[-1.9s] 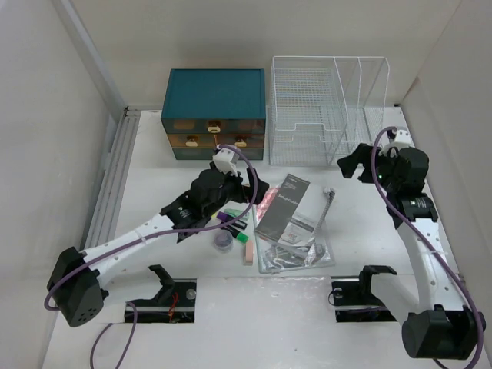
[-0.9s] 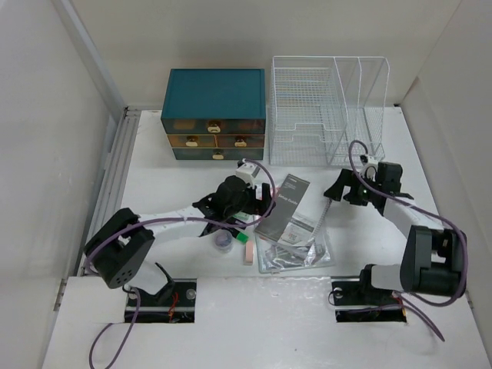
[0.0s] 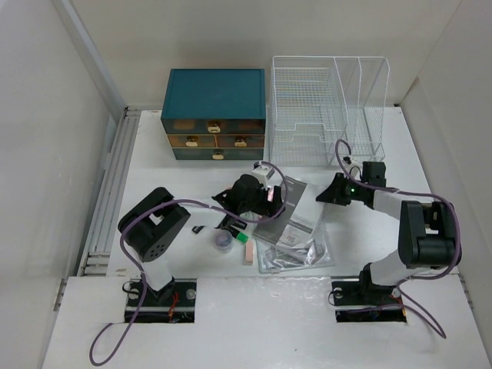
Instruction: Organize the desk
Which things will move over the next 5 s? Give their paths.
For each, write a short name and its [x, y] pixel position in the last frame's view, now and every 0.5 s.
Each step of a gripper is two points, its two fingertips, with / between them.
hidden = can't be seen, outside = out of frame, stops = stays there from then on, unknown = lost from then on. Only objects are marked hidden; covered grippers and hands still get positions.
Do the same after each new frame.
gray setup guide booklet: [291, 214] [303, 204] [330, 157] [373, 85] [374, 76] [357, 80] [350, 86] [346, 97] [355, 102] stops
robot's left gripper: [267, 200]/[285, 207] [266, 196]/[288, 204] [247, 156]/[272, 166] [208, 160]/[237, 169] [209, 165]/[238, 174] [211, 166]/[239, 175] [209, 166]/[237, 174] [208, 166]/[236, 174] [209, 166]/[236, 174] [232, 176]/[242, 180] [250, 203]/[260, 207]
robot's right gripper: [317, 198]/[318, 199] [326, 182]/[328, 182] [344, 158]/[346, 157] [408, 76]/[412, 75] [400, 61]/[404, 61] [368, 70]/[371, 70] [348, 88]/[351, 87] [344, 88]/[356, 87] [345, 88]/[366, 86] [331, 135]/[337, 130] [304, 197]/[315, 194]

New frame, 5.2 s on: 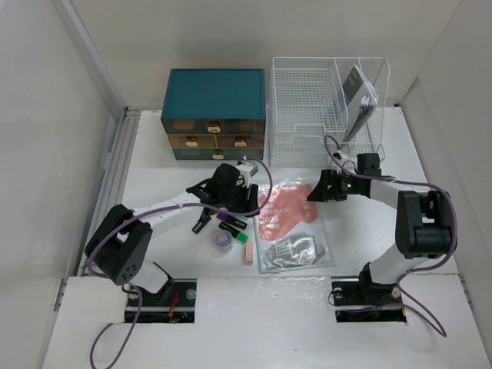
clear pouch with red document: [291, 226] [292, 226] [292, 225] [291, 224] [293, 220] [319, 182] [364, 116] [407, 60] [431, 56] [406, 69] [388, 79]
robot's left gripper: [249, 207]/[259, 211] [253, 209]/[263, 213] [255, 208]/[266, 212] [259, 206]/[269, 210] [260, 205]/[274, 210] [265, 186]/[283, 195] [241, 164]/[261, 174] [231, 172]/[253, 183] stops
robot's right gripper: [307, 198]/[320, 197] [310, 195]/[325, 196] [299, 197]/[313, 196] [301, 200]/[310, 199] [307, 198]/[307, 198] [329, 165]/[329, 165] [379, 110]/[379, 110] [430, 60]/[430, 60] [442, 64]/[442, 64] [413, 77]/[413, 77] [392, 83]/[392, 83]

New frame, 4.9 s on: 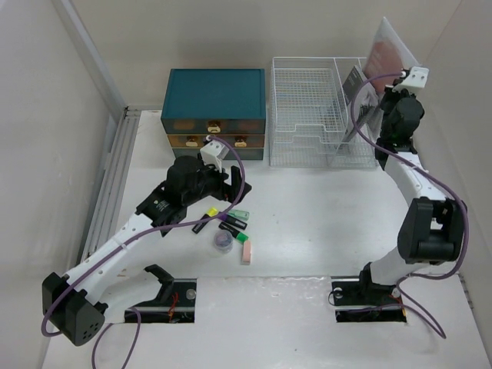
clear pouch with red document: [389, 78] [384, 83] [384, 92] [381, 93] [381, 94] stops
robot's left gripper: [229, 175]/[251, 186] [228, 177]/[250, 187] [226, 176]/[248, 186] [226, 176]/[248, 186] [226, 176]/[248, 186] [224, 176]/[247, 186] [224, 176]/[246, 186] [223, 175]/[246, 184] [205, 154]/[223, 155] [203, 139]/[221, 138] [204, 138]/[220, 136]
robot's right gripper: [397, 82]/[397, 82] [392, 84]/[392, 84] [392, 93]/[393, 93] [384, 92]/[406, 92] [390, 82]/[410, 83] [397, 84]/[397, 84] [391, 93]/[393, 93] [384, 102]/[413, 105] [338, 121]/[338, 120] [286, 154]/[290, 146] [276, 167]/[280, 158]

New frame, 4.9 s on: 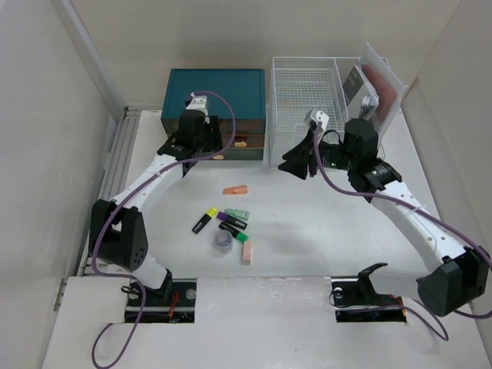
small round jar of paper clips: [223, 241] [223, 241] [223, 241] [223, 241] [223, 241] [224, 232] [255, 188] [270, 171] [274, 167] [274, 149] [256, 118]
robot's left gripper: [203, 139]/[220, 138] [205, 136]/[223, 135] [198, 133]/[218, 132] [198, 134]/[218, 133] [198, 134]/[218, 133] [198, 135]/[218, 134] [206, 143]/[225, 142] [206, 134]/[224, 133] [209, 129]/[221, 129] [209, 135]/[220, 134] [208, 143]/[219, 143]
robot's right gripper: [278, 166]/[281, 157] [254, 204]/[255, 187] [242, 245]/[235, 222] [231, 245]/[224, 224] [226, 251]/[220, 232] [226, 245]/[222, 228] [252, 193]/[255, 175] [269, 180]/[274, 162] [271, 178]/[276, 160] [272, 168]/[280, 152] [249, 122]/[260, 107]

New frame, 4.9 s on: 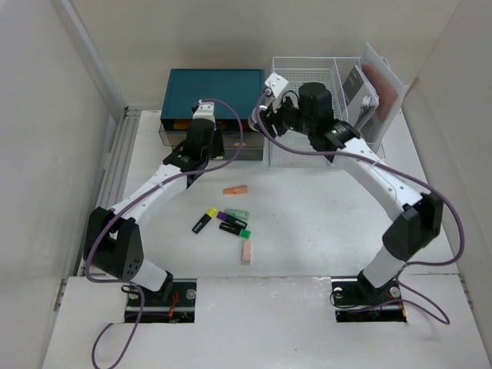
small round jar of paper clips: [258, 118] [248, 118] [249, 125] [250, 133] [250, 134] [250, 129] stops
robot's left gripper: [208, 142]/[219, 142] [207, 146]/[218, 146] [208, 147]/[219, 146] [207, 148]/[218, 147] [208, 143]/[218, 143] [203, 132]/[226, 132] [187, 137]/[218, 135] [185, 160]/[199, 154] [188, 156]/[196, 148] [187, 147]/[194, 139] [189, 143]/[192, 138]
robot's right gripper: [254, 125]/[266, 110] [243, 123]/[253, 110] [241, 131]/[251, 117] [243, 136]/[254, 120] [250, 130]/[259, 116] [268, 141]/[274, 133] [258, 175]/[268, 150] [251, 182]/[262, 158] [259, 168]/[272, 146] stops

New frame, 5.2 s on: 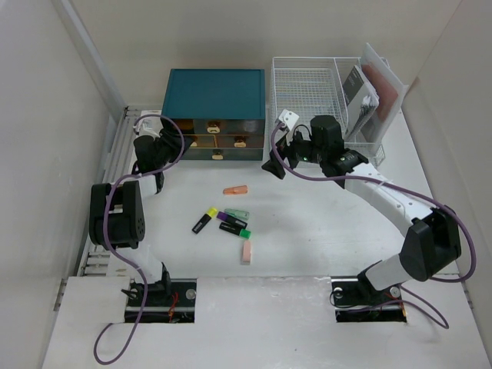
small translucent drawer: [191, 141] [190, 149] [189, 156] stops
robot's left gripper: [189, 143]/[192, 138] [187, 153]/[191, 148] [185, 168]/[191, 161] [181, 177]/[194, 162] [175, 162]/[182, 161] [160, 164]/[173, 162] [158, 164]/[172, 162] [157, 165]/[171, 162] [155, 165]/[170, 162] stops
robot's right gripper: [261, 166]/[275, 145] [261, 167]/[273, 146] [260, 170]/[271, 148] [260, 182]/[266, 160] [248, 221]/[246, 210] [258, 238]/[246, 228] [254, 254]/[241, 247] [248, 253]/[242, 249] [217, 216]/[213, 209] [203, 161]/[204, 154] [200, 147]/[202, 139]

